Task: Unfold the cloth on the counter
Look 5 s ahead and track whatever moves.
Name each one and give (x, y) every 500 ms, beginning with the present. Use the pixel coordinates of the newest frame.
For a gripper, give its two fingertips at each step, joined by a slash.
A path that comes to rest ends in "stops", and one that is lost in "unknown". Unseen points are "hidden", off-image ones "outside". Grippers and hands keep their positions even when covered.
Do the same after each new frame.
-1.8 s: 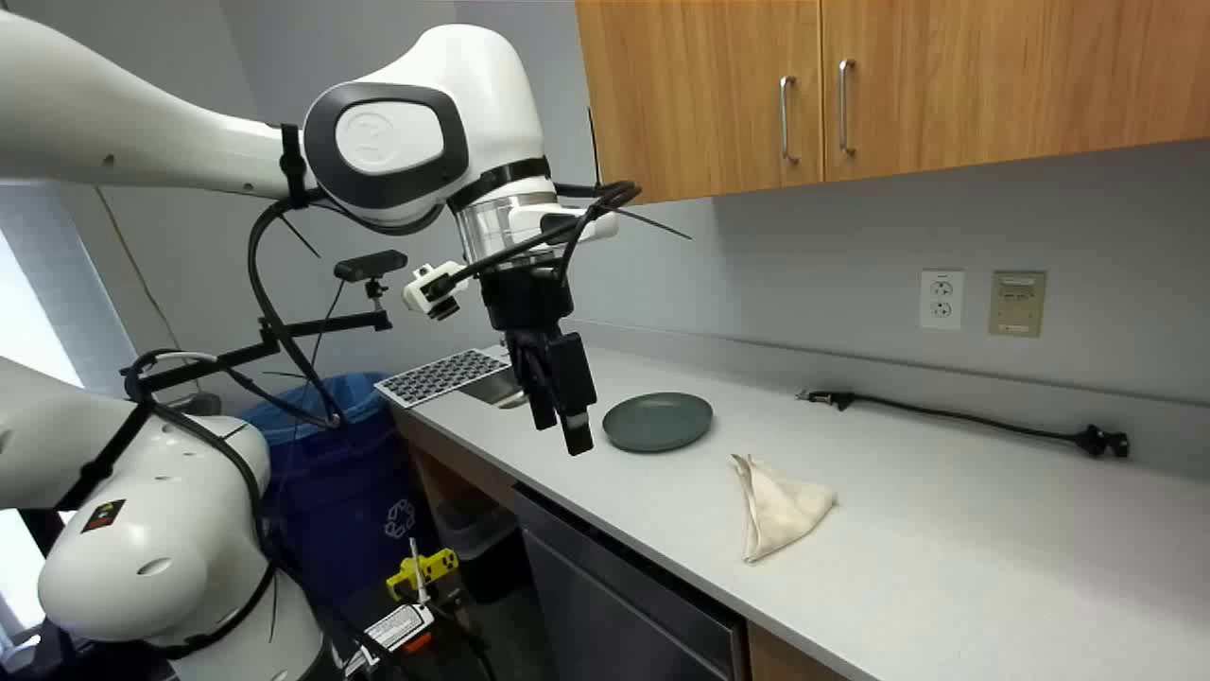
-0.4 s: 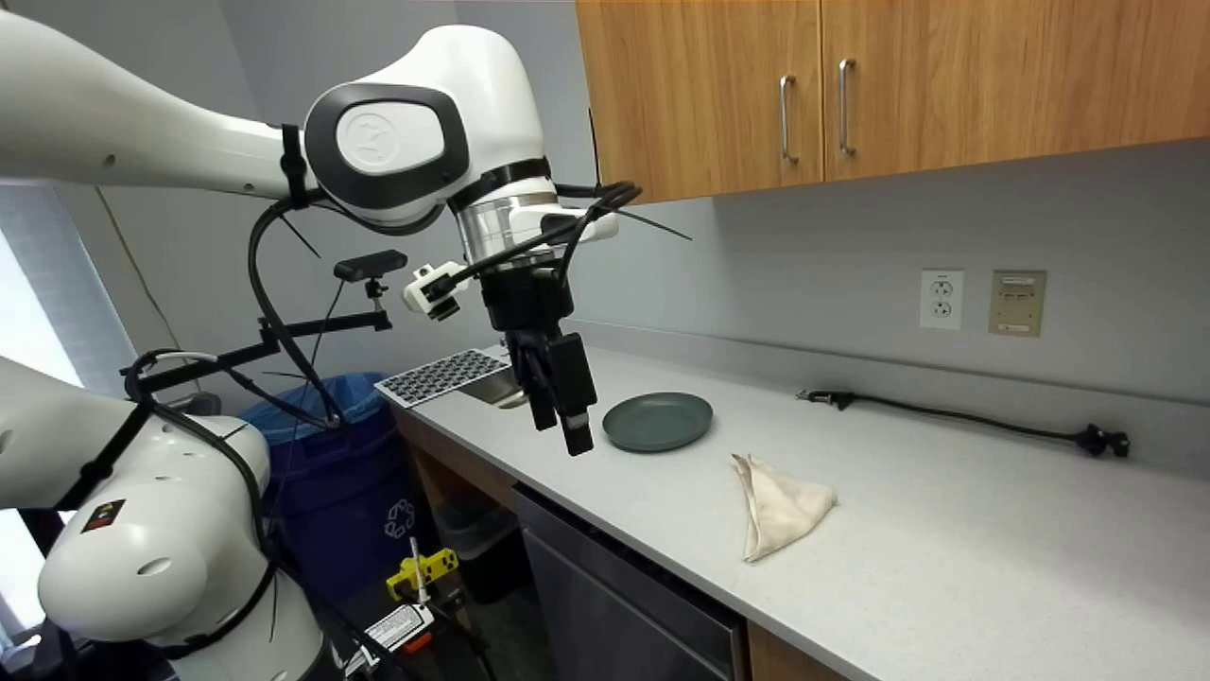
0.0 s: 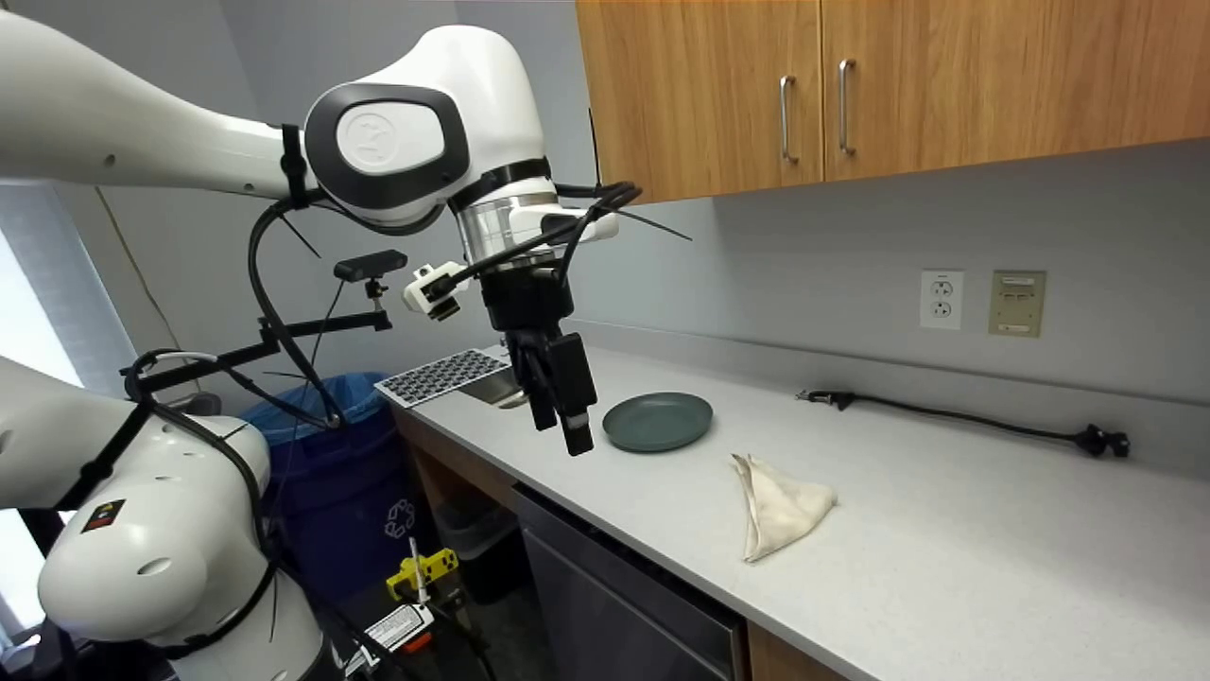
gripper: (583, 449)/(551, 428) (583, 449)/(551, 428) (583, 449)/(551, 428) (583, 450)/(551, 428) (586, 435)/(552, 416) (614, 411)/(576, 393) (617, 414)/(578, 396) (647, 410)/(602, 401) (672, 373)/(624, 376) (675, 375)/(626, 377) (683, 391)/(636, 391)

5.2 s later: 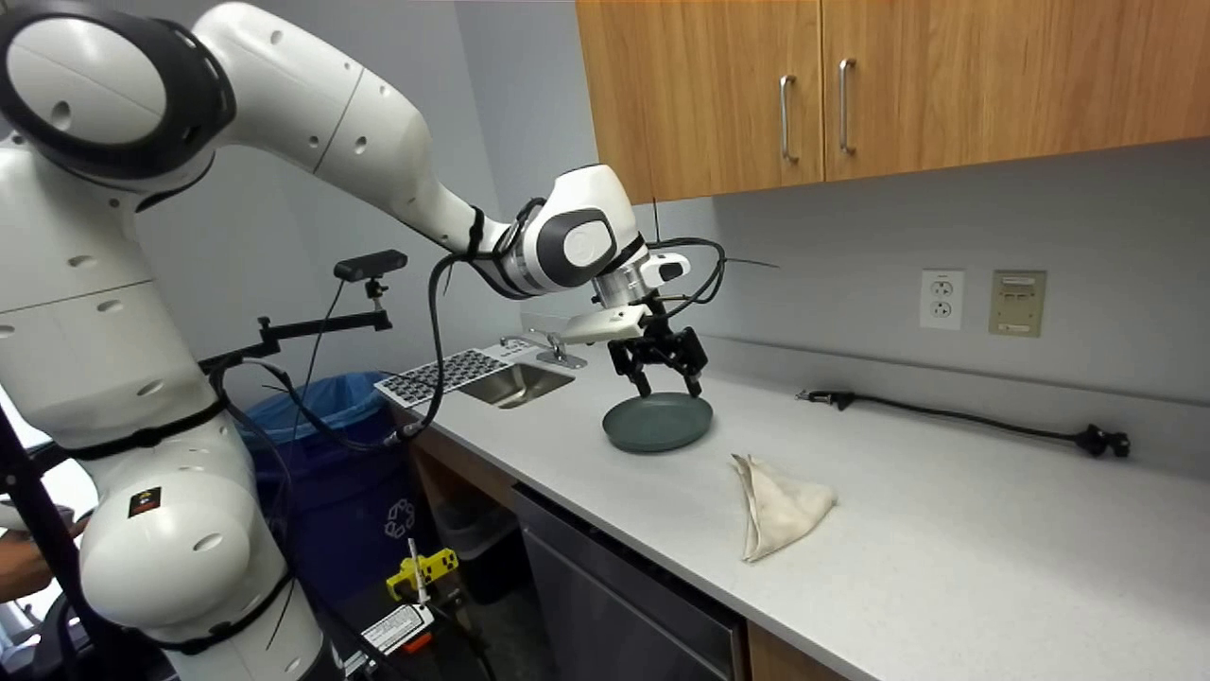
cream cloth: (779, 507) (779, 507) (779, 507) (779, 507) (779, 507) (779, 507) (779, 507) (779, 507) (779, 507) (782, 500) (777, 456)
gripper: (696, 394)/(650, 395) (710, 390)/(663, 398) (713, 407)/(666, 416) (721, 422)/(674, 432) (735, 428)/(690, 445) (749, 435)/(705, 453) (770, 444)/(726, 463) (784, 451)/(742, 470) (779, 459)/(758, 469) (775, 449)/(774, 449) (800, 383)/(799, 383)

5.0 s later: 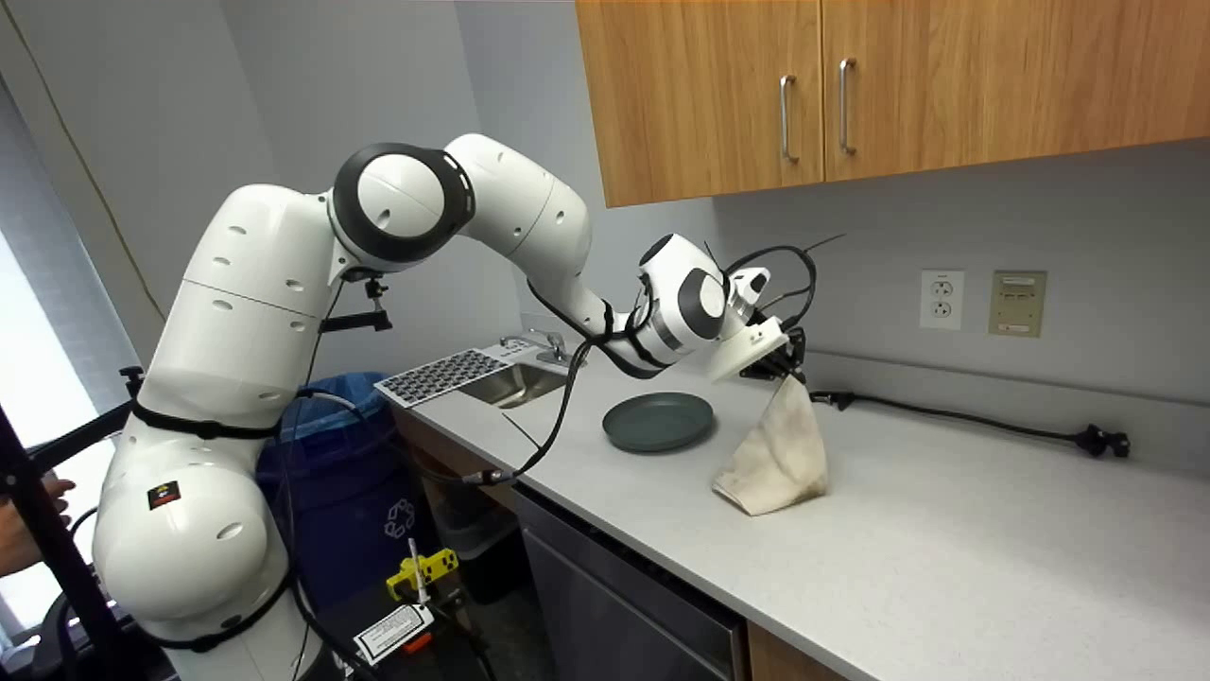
cream cloth: (777, 456) (811, 401) (803, 409) (706, 416) (718, 411) (695, 403) (666, 406) (660, 437) (700, 471) (739, 484) (769, 498)
gripper: (800, 383)/(799, 383) (821, 297)/(821, 298) (772, 303)/(771, 304) (707, 318)/(706, 318) (706, 295)/(705, 296) (696, 286)/(695, 287) (660, 294)/(659, 294) (660, 347)/(659, 347) (736, 433)/(735, 433) (817, 429)/(816, 429) (835, 428)/(814, 432)

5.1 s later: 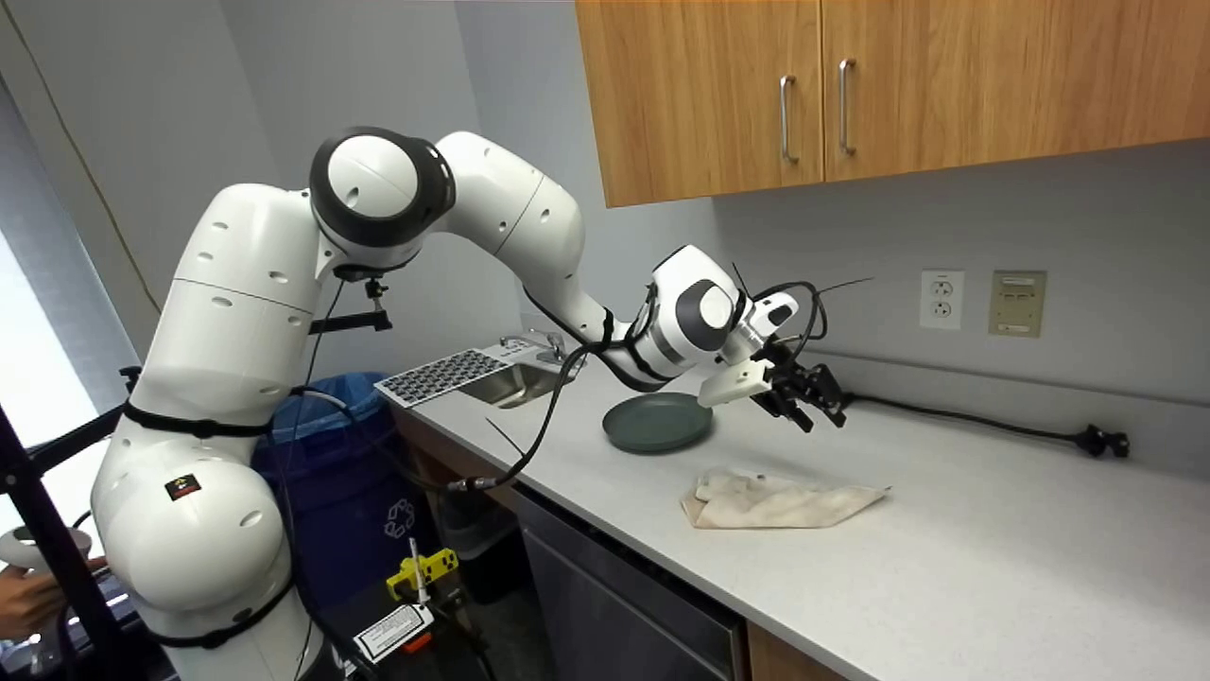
gripper: (840, 422)/(811, 428) (792, 415)/(750, 420) (749, 443)/(707, 443) (745, 468)/(700, 468) (735, 490)/(687, 493) (736, 486)/(688, 499) (744, 480)/(696, 493) (755, 477)/(707, 487) (748, 487)/(700, 496) (744, 494)/(697, 504) (751, 498)/(705, 512)

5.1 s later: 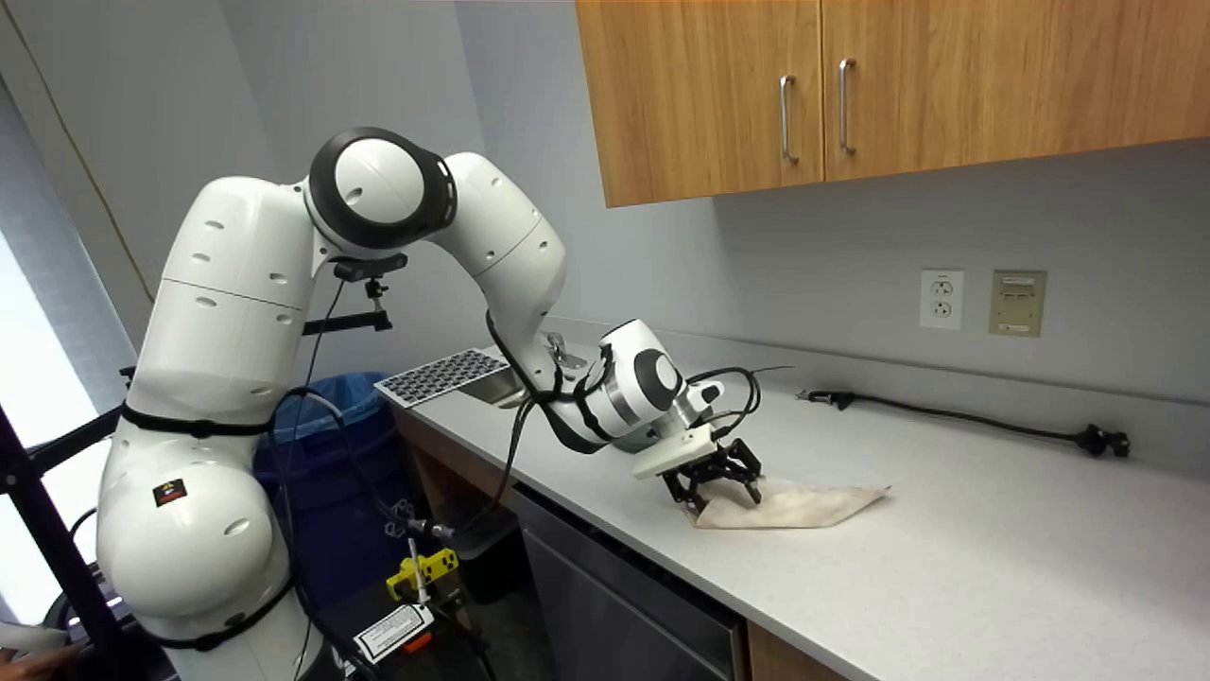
cream cloth: (777, 503) (782, 503) (783, 503) (783, 503) (781, 504) (779, 505) (777, 512) (771, 524) stops
gripper: (755, 499)/(708, 514) (757, 504)/(721, 515) (762, 507)/(728, 516) (768, 495)/(722, 507) (763, 499)/(732, 507) (751, 508)/(747, 509) (742, 543)/(742, 543) (724, 556)/(724, 556) (718, 559)/(703, 543) (745, 549)/(717, 530) (752, 531)/(724, 517)

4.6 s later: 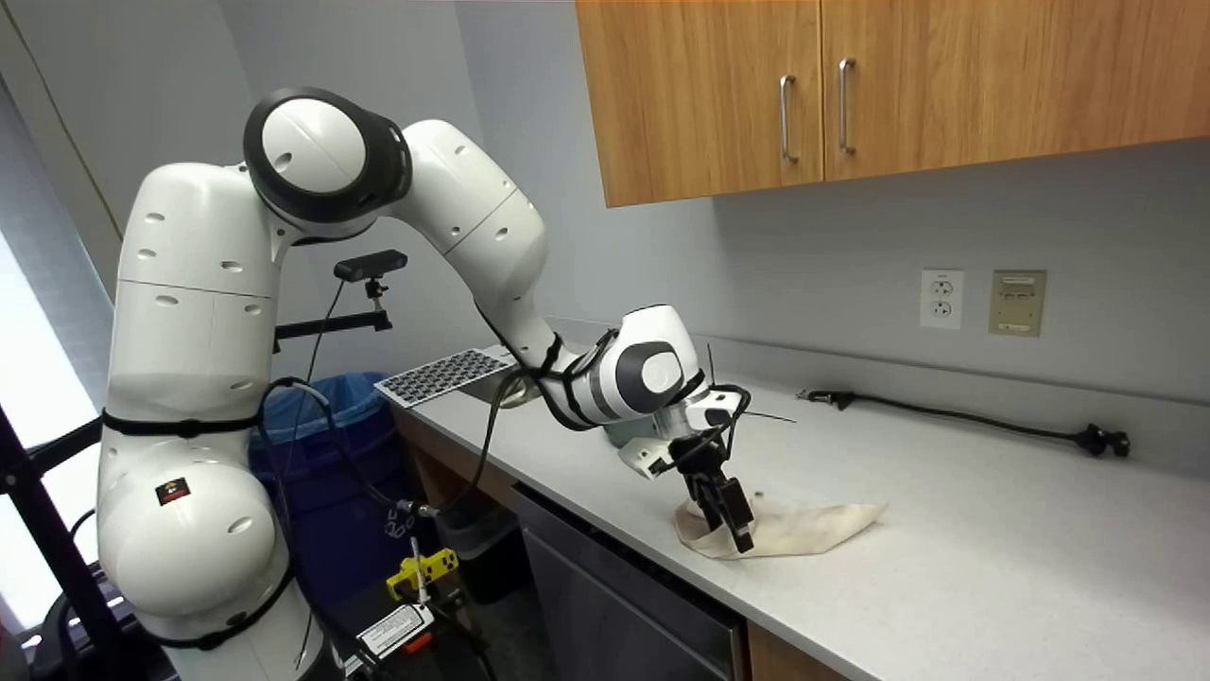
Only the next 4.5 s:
cream cloth: (768, 526) (768, 526) (768, 526) (769, 524) (768, 532) (766, 555) stops
gripper: (746, 548)/(718, 529) (756, 524)/(728, 511) (755, 509)/(744, 505) (762, 517)/(761, 517) (797, 568)/(797, 568) (770, 577)/(764, 577) (773, 530)/(754, 534) (763, 473)/(736, 467) (740, 473)/(726, 468) (720, 477)/(720, 477)

